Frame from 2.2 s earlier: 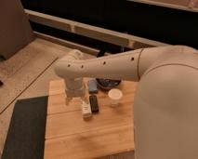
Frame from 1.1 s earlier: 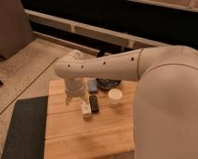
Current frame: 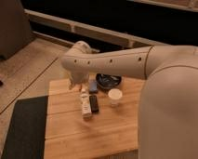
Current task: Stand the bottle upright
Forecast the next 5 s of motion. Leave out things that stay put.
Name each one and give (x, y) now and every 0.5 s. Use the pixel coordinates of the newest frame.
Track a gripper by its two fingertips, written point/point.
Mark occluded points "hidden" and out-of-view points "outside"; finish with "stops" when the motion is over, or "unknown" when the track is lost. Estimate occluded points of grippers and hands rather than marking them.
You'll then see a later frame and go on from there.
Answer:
white labeled bottle: (86, 104) (86, 104) (86, 104) (86, 104) (86, 104) (86, 104) (86, 104) (86, 104) (85, 101) (85, 97) (84, 93)
robot's right gripper: (71, 89)/(89, 86) (71, 90)/(89, 86) (74, 89)/(91, 85) (78, 89)/(93, 85) (78, 90)/(92, 86) (76, 93)/(90, 90) (77, 95)/(91, 92) (77, 97)/(89, 94) (84, 95)/(87, 95) (83, 87)/(85, 87) (80, 82)/(82, 81)

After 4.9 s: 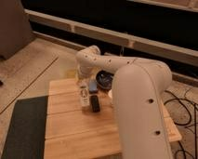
white labeled bottle: (84, 94) (84, 90) (84, 85) (82, 85) (80, 84) (77, 83) (75, 83) (77, 85) stops
robot's right gripper: (80, 83)/(83, 82) (80, 77)/(82, 76) (78, 75)/(81, 74) (78, 75)/(81, 74) (74, 74)/(76, 73) (71, 73)/(73, 71) (69, 74)/(72, 73) (71, 76)/(73, 74) (71, 77)/(73, 75) stops

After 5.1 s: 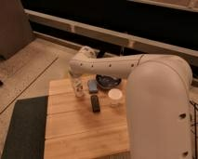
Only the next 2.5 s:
white labeled bottle: (78, 86) (75, 86) (74, 89) stops
robot's right gripper: (71, 77)/(74, 76) (69, 77)/(72, 75) (69, 80)/(71, 78) (64, 84)/(76, 77) (64, 86)/(79, 77) (64, 86)/(79, 76)

